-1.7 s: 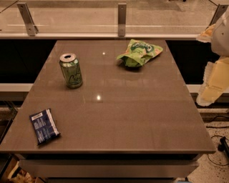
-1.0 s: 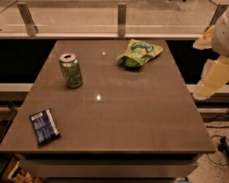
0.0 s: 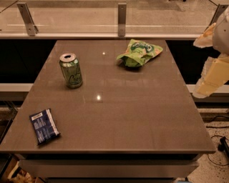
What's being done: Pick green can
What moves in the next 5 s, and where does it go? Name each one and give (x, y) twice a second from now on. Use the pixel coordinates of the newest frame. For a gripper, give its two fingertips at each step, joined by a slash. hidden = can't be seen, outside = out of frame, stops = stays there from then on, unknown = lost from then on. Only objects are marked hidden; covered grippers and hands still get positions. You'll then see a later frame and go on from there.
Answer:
robot gripper with yellow fingers: (197, 94)/(195, 44) (194, 91)/(196, 35) (191, 88)/(197, 27) (185, 83)/(196, 21) (176, 82)/(191, 26) (169, 84)/(186, 33) (160, 85)/(179, 36) (155, 83)/(175, 35) (152, 80)/(175, 32) (139, 78)/(163, 32) (126, 77)/(151, 34)

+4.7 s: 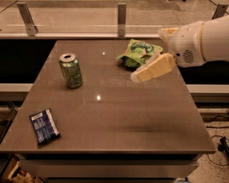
green soda can: (71, 71) (71, 71) (71, 71) (71, 71) (71, 71) (71, 71) (71, 71) (71, 71) (70, 72) (67, 73) (65, 75)
robot gripper with yellow fingers: (134, 78)/(159, 32) (122, 77)/(146, 34) (110, 76)/(133, 36) (99, 76)/(122, 38) (89, 77)/(115, 41) (80, 79)/(107, 44) (71, 80)/(100, 47) (60, 84)/(91, 50) (57, 83)/(83, 54) (56, 78)/(76, 57) (56, 74)/(69, 60)

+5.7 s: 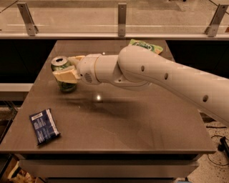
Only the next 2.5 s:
green soda can: (64, 74) (63, 72) (61, 67) (58, 57) (55, 49) (49, 38)
robot gripper with yellow fingers: (55, 74)/(68, 59) (54, 72)/(67, 57) (52, 67)/(66, 52) (48, 57)/(62, 41) (44, 49)/(59, 31) (37, 39)/(52, 19)

